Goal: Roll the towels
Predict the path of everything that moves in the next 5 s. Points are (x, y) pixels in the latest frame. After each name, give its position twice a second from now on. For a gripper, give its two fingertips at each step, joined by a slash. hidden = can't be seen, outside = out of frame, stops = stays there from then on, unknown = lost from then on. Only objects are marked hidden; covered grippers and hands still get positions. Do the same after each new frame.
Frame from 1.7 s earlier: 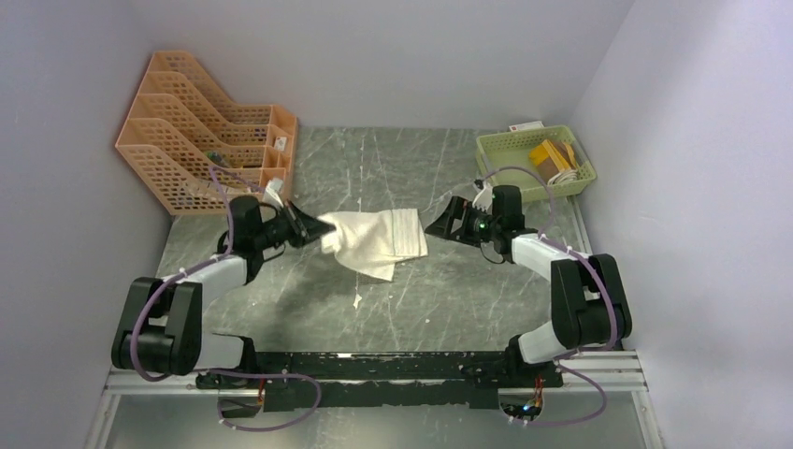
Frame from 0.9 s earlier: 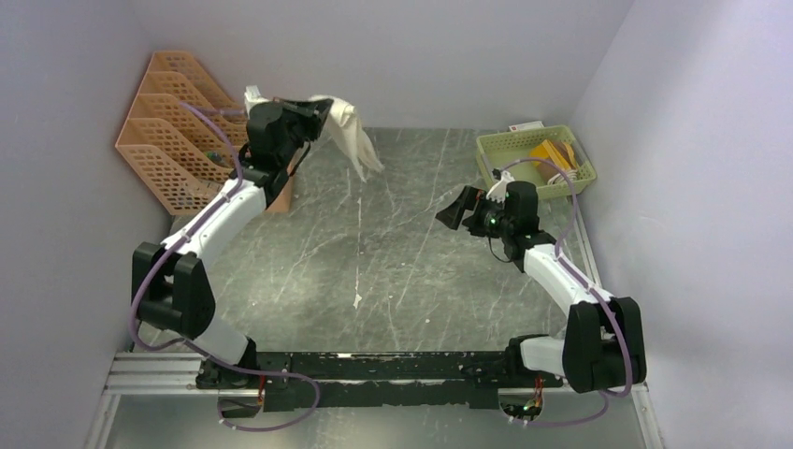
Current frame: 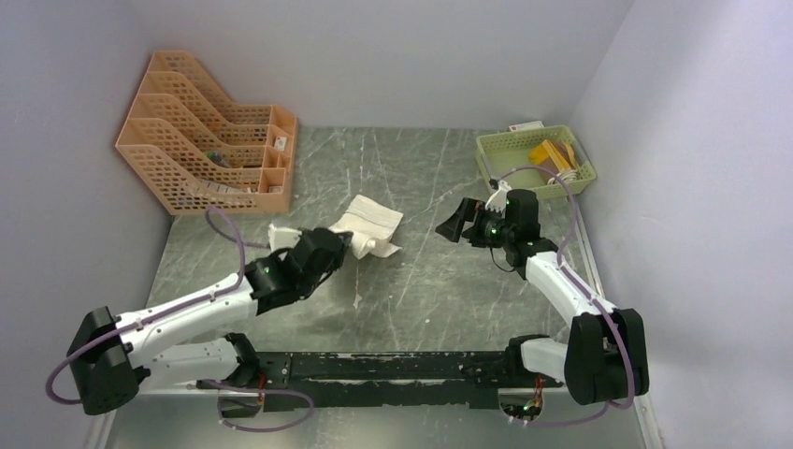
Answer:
white towel: (368, 228) (371, 239) (373, 249) (376, 259) (378, 269) stops
robot's left gripper: (348, 231)/(348, 231) (344, 117)/(344, 117) (349, 125)/(349, 125) (382, 284)/(382, 284) (360, 314)/(384, 288) (281, 230)/(302, 201) (304, 244)/(329, 229) (307, 238)/(329, 228) (304, 249)/(327, 243) (304, 252)/(327, 249) (310, 253)/(329, 257)
robot's right gripper: (437, 228)/(462, 233) (437, 228)/(461, 232) (436, 228)/(461, 232) (435, 245)/(459, 249) (437, 249)/(461, 254) (403, 258)/(432, 241) (370, 340)/(381, 300) (371, 339)/(375, 307) (371, 323)/(376, 301) (369, 323)/(371, 312) (371, 313)/(371, 310)

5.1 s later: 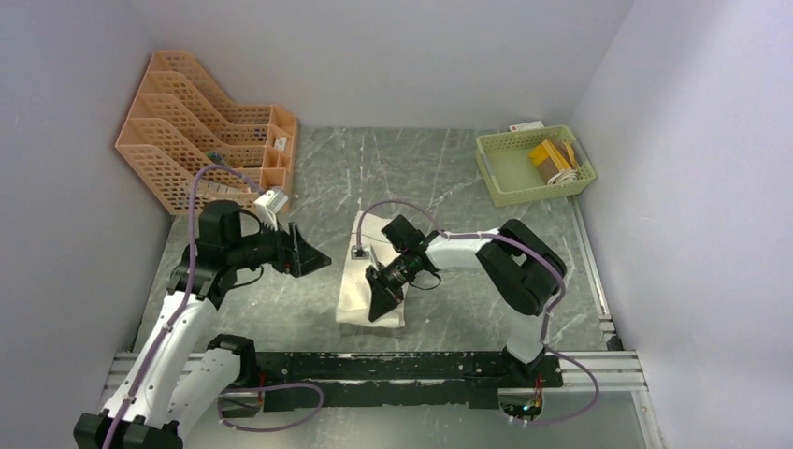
robot's left gripper: (312, 250)/(329, 259) (347, 260)/(359, 280) (355, 261)/(366, 290) (356, 262)/(372, 284) (350, 268)/(371, 283) (344, 281)/(366, 290) (343, 282)/(366, 288) (344, 282)/(367, 287) (351, 289)/(373, 294) stops
robot's right gripper: (369, 319)/(369, 317) (377, 280)/(377, 280) (379, 286)/(380, 286) (380, 284)/(381, 284) (379, 272)/(382, 271) (373, 277)/(376, 275) (367, 275)/(382, 265) (397, 253)/(424, 228) (391, 311)/(401, 273) (390, 313)/(394, 278) (381, 310)/(384, 282)

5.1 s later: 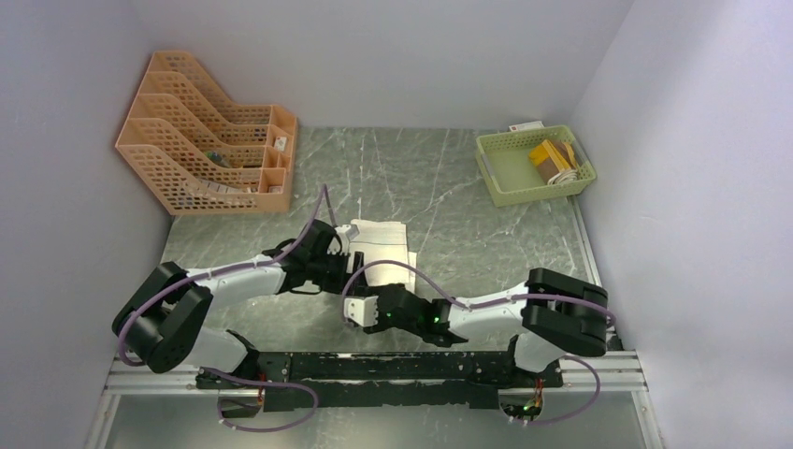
robot's left gripper: (349, 289)/(370, 293) (332, 272)/(353, 272) (318, 236)/(339, 246) (337, 252)/(349, 274) (360, 258)/(365, 278) (366, 270)/(369, 280) (370, 279)/(370, 279) (370, 278)/(370, 278) (371, 278)/(371, 278) (369, 275)/(369, 275) (369, 272)/(369, 272)
robot's right gripper: (378, 307)/(378, 288) (379, 300)/(379, 298) (372, 286)/(372, 285) (372, 279)/(372, 278) (373, 272)/(373, 272) (377, 278)/(376, 278) (396, 256)/(386, 248) (439, 211)/(435, 200) (439, 154)/(445, 134) (448, 121)/(460, 121) (363, 199)/(393, 179)

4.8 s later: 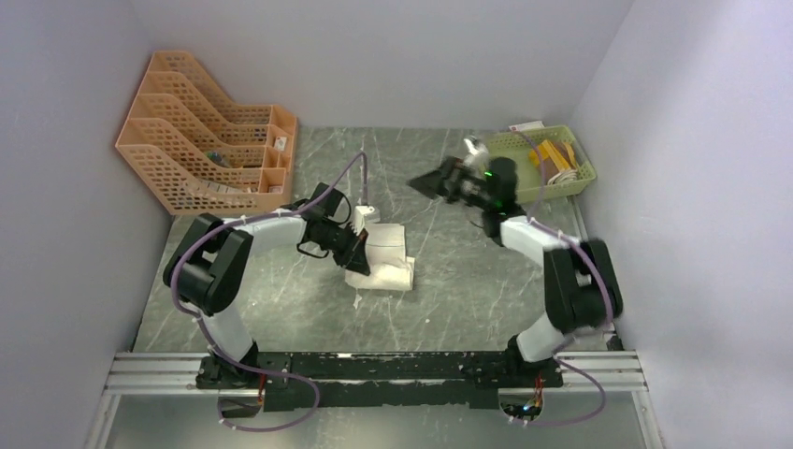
robot's left gripper: (369, 272)/(369, 272) (368, 271)/(368, 271) (367, 269)/(367, 269) (367, 269)/(367, 269) (354, 252)/(355, 253) (328, 208)/(342, 219) (357, 259)/(365, 278) (355, 241)/(364, 271) (372, 255)/(374, 263) (382, 256)/(382, 259) (381, 264)/(382, 266)
robot's right gripper: (407, 181)/(423, 184) (390, 286)/(417, 254) (401, 306)/(407, 270) (392, 285)/(395, 257) (382, 271)/(383, 264) (379, 267)/(379, 262) (381, 263)/(381, 261) (382, 262)/(382, 260) (386, 265)/(386, 263) (418, 223)/(439, 212) (416, 240)/(444, 217)

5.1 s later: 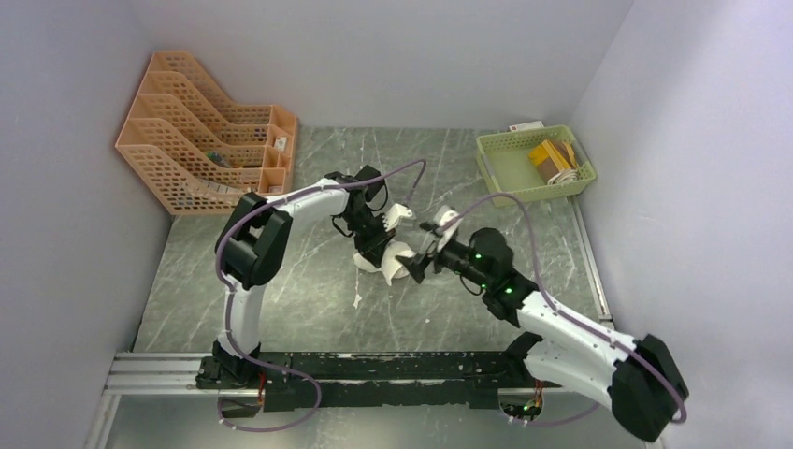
white towel: (385, 259) (384, 259) (383, 259) hidden (374, 256) (380, 252) (379, 254) (380, 262) (389, 269) (394, 274) (396, 270)
robot's left gripper: (380, 266)/(381, 268) (378, 268)/(379, 270) (378, 267)/(378, 269) (377, 266)/(378, 268) (370, 258)/(374, 265) (316, 196)/(334, 210) (320, 224)/(337, 240) (363, 232)/(369, 266) (382, 252)/(381, 286) (386, 259)/(385, 289) (381, 267)/(381, 274)
robot's right gripper: (396, 255)/(419, 224) (379, 284)/(390, 248) (382, 289)/(387, 255) (384, 281)/(390, 249) (387, 261)/(389, 256) (394, 256)/(396, 253) (385, 259)/(386, 256) (384, 264)/(385, 262) (393, 266)/(394, 265) (394, 269)/(394, 268) (398, 267)/(399, 259)

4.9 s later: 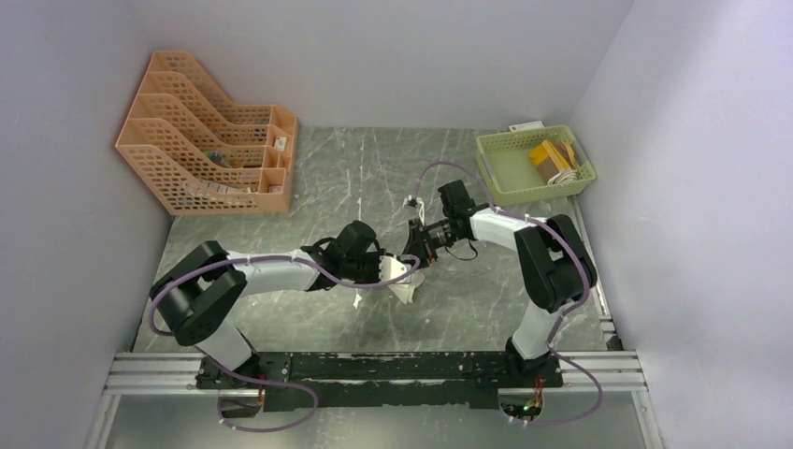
white towel: (399, 278) (376, 221) (353, 172) (344, 150) (336, 133) (336, 135) (332, 131) stops
robot's left gripper: (384, 268)/(383, 276) (357, 224)/(360, 232) (356, 191)/(359, 197) (353, 164)/(357, 169) (349, 160)/(354, 165) (341, 157)/(348, 161) (329, 156)/(338, 159) (325, 153)/(333, 155) (326, 156)/(334, 158) stops
robot's right gripper: (396, 270)/(396, 266) (431, 192)/(451, 190) (391, 210)/(407, 177) (351, 201)/(382, 166) (332, 154)/(370, 136) (323, 155)/(362, 143) (334, 157)/(375, 155) (329, 161)/(364, 162) (331, 145)/(352, 152) (319, 132)/(344, 140) (307, 121)/(340, 132)

